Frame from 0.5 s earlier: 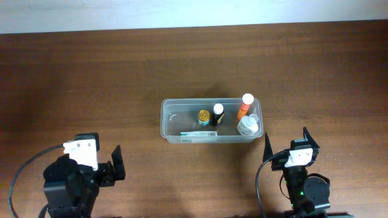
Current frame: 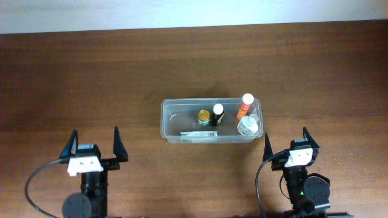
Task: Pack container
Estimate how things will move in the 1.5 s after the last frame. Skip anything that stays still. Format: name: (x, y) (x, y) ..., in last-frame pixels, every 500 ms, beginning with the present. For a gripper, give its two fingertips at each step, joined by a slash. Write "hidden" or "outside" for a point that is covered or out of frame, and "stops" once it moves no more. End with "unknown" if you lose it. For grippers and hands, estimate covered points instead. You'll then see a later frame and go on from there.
robot's left gripper: (77, 130)/(115, 127) (97, 140)/(130, 139) stops

